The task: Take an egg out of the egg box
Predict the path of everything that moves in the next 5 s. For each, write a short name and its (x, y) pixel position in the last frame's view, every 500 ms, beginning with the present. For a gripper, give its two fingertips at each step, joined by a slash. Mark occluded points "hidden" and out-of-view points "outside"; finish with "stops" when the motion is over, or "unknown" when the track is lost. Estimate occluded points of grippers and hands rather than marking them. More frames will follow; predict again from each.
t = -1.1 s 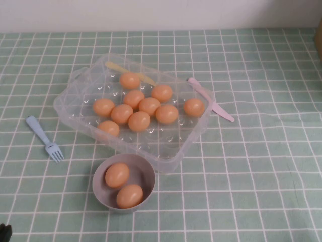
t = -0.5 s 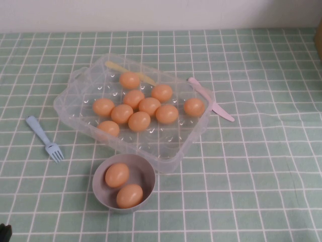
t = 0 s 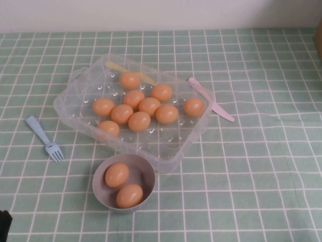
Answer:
brown egg: (108, 131) (108, 131) (108, 131) (108, 131) (108, 131) (108, 131) (108, 131) (108, 131) (109, 132) (116, 89) (123, 116)
robot's left gripper: (5, 219)/(5, 219) outside (8, 185)/(8, 185) (56, 150)/(56, 150) (99, 110)/(99, 110) (105, 107)/(116, 116) (102, 117)/(114, 129) (103, 121)/(115, 134) (105, 129)/(115, 139) (112, 85)/(125, 94) (113, 112)/(127, 127)

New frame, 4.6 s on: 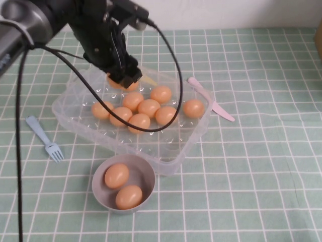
brown egg: (117, 79) (125, 125) (132, 171) (136, 177) (138, 178) stops
robot's left gripper: (114, 72)/(128, 82) (105, 140)/(119, 154) (123, 165)/(136, 178) (129, 170)/(144, 184) (124, 145)/(142, 160) (87, 138)/(88, 138) (66, 181)/(66, 181) (30, 172)/(30, 172) outside (5, 233)/(5, 233) (5, 233)/(5, 233)

